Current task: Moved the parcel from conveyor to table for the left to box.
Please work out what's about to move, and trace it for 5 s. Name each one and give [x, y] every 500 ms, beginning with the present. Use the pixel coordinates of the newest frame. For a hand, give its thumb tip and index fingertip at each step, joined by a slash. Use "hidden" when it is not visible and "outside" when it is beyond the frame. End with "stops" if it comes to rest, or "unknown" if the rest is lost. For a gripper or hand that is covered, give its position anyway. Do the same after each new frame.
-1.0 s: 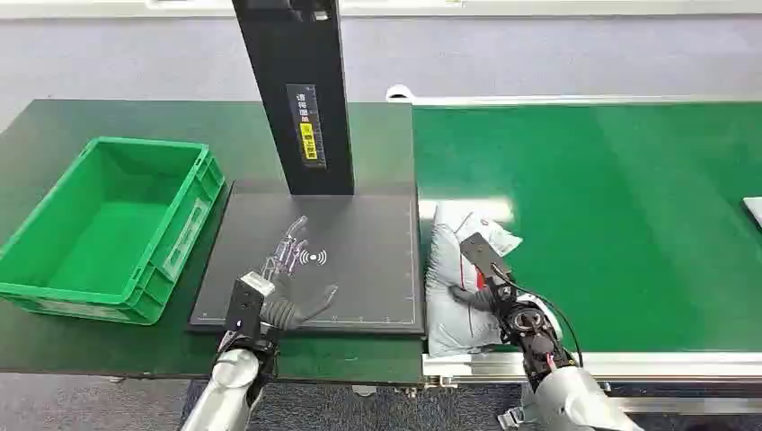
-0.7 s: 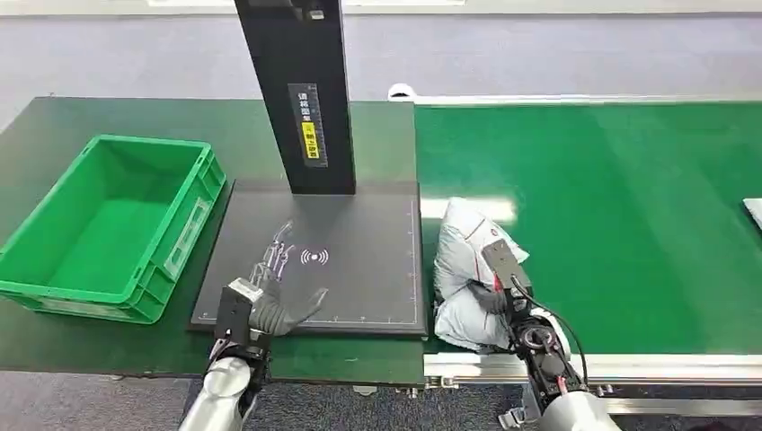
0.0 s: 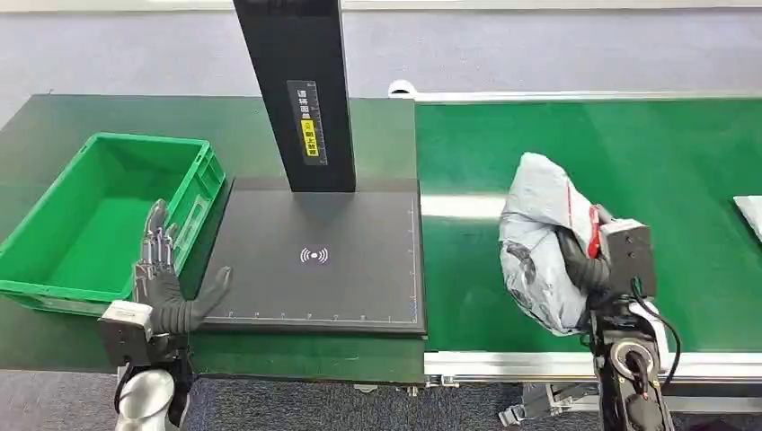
crumpled grey parcel bag with red print: [550, 244] [405, 254] [341, 258] [346, 258] [357, 259] [372, 259] [327, 237] [199, 194] [98, 159] [100, 151] [107, 158]
flat white parcel bag with red print: [751, 215] [749, 219] [745, 224] [742, 228] [739, 233] [736, 239] [732, 244] [729, 251] [725, 257] [721, 260] [717, 262]
left robot hand: [227, 270]/[162, 201] [175, 226]/[86, 168] [158, 219]/[63, 164] [263, 270]/[216, 201] [342, 306]/[334, 233] [377, 306]/[380, 253] [338, 273]/[323, 238] [200, 213]/[158, 179] [90, 160]/[25, 128] [86, 134]/[18, 115] [86, 112]/[11, 96]
right robot hand: [560, 231]/[592, 210] [404, 232]/[429, 208] [336, 235]/[361, 211] [364, 198]/[389, 167] [410, 182]/[449, 136] [453, 194]/[520, 131] [461, 206]/[540, 143] [485, 223]/[566, 172] [502, 239]/[584, 196] [494, 249]/[571, 206] [488, 257]/[559, 214]

